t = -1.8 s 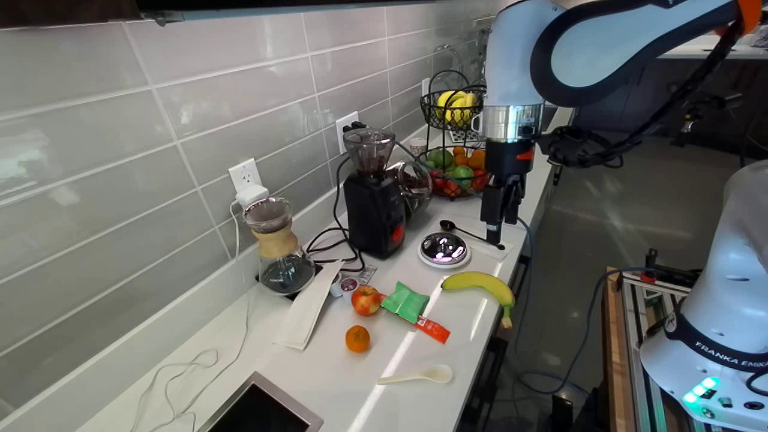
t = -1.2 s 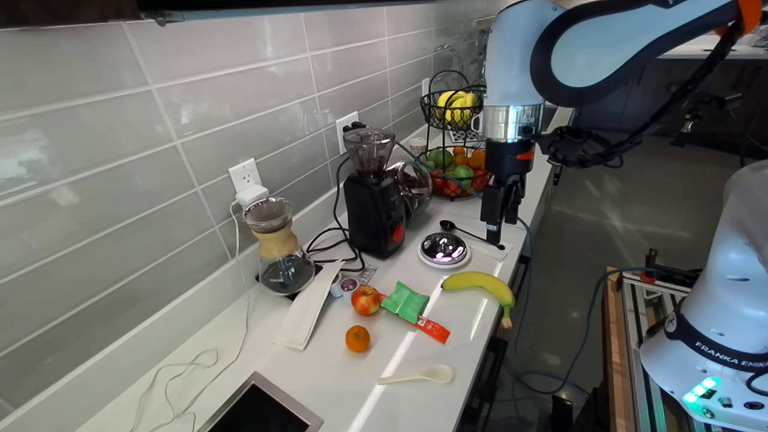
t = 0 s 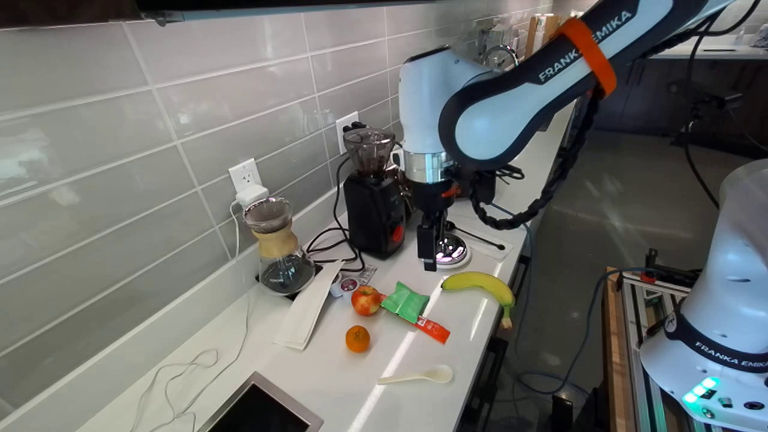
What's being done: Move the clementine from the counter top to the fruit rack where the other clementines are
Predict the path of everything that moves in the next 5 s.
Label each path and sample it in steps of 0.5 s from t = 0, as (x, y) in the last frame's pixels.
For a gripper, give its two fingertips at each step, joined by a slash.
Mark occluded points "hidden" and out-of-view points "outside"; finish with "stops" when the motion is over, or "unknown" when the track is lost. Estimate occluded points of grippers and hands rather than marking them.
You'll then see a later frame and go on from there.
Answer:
gripper: (439, 241)/(431, 268) (415, 262)/(410, 292) (412, 261)/(408, 290) (397, 263)/(379, 291) (390, 287)/(364, 314) (386, 314)/(358, 340) (377, 322)/(351, 348) (368, 332)/(353, 351) (367, 331)/(352, 350) (366, 323)/(344, 351) (361, 334)/(349, 350)

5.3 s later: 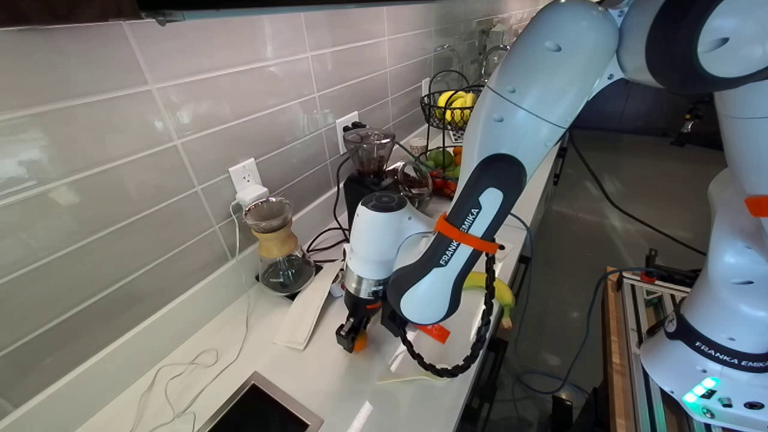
orange clementine: (355, 340) (350, 299) (373, 211) (378, 198) (388, 193) (407, 176) (435, 157) (453, 151) (462, 154) stops
gripper: (359, 333)/(349, 348) (351, 297)/(340, 311) (375, 207)/(363, 216) (380, 195)/(368, 204) (391, 191)/(379, 200) (412, 175)/(398, 182) (441, 151)/(425, 156) (472, 150)/(456, 153) stops

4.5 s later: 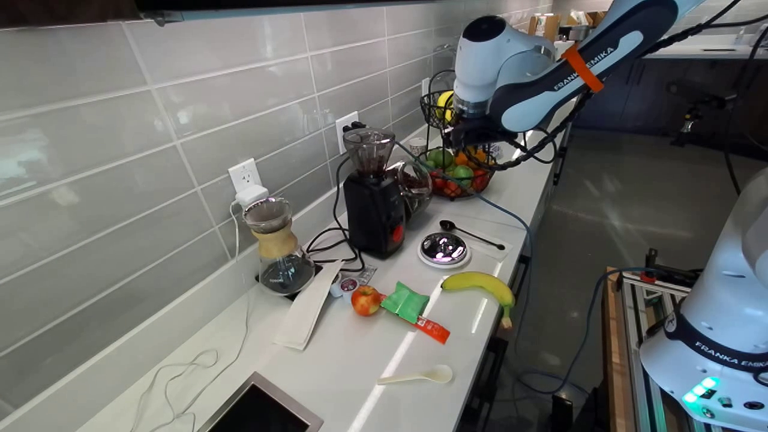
gripper: (473, 151)/(457, 154) (474, 150)/(459, 153) (475, 150)/(460, 152) (473, 153)/(459, 157) (473, 150)/(459, 154) (465, 155)/(452, 159) (460, 157)/(448, 161) (459, 158)/(447, 162) (458, 158)/(445, 161) (466, 153)/(453, 157) (469, 150)/(456, 153)

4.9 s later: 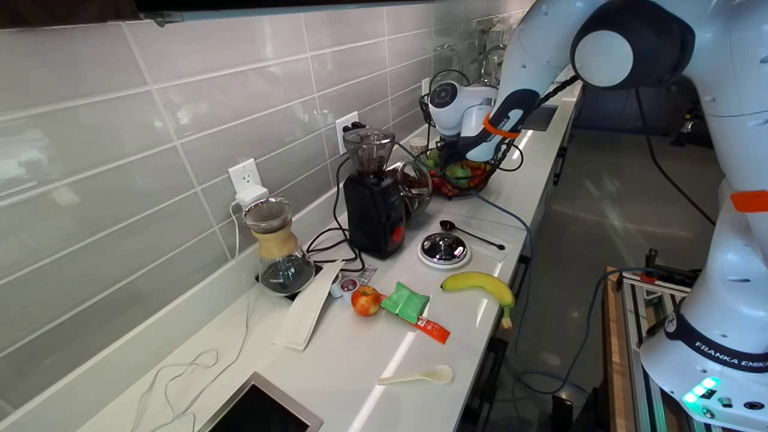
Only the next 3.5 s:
gripper: (468, 150)/(455, 153) (470, 150)/(457, 154) (474, 150)/(458, 155) (480, 150)/(455, 157) (479, 147)/(454, 154) (479, 140)/(454, 149) (485, 139)/(459, 150) (490, 129)/(463, 141)

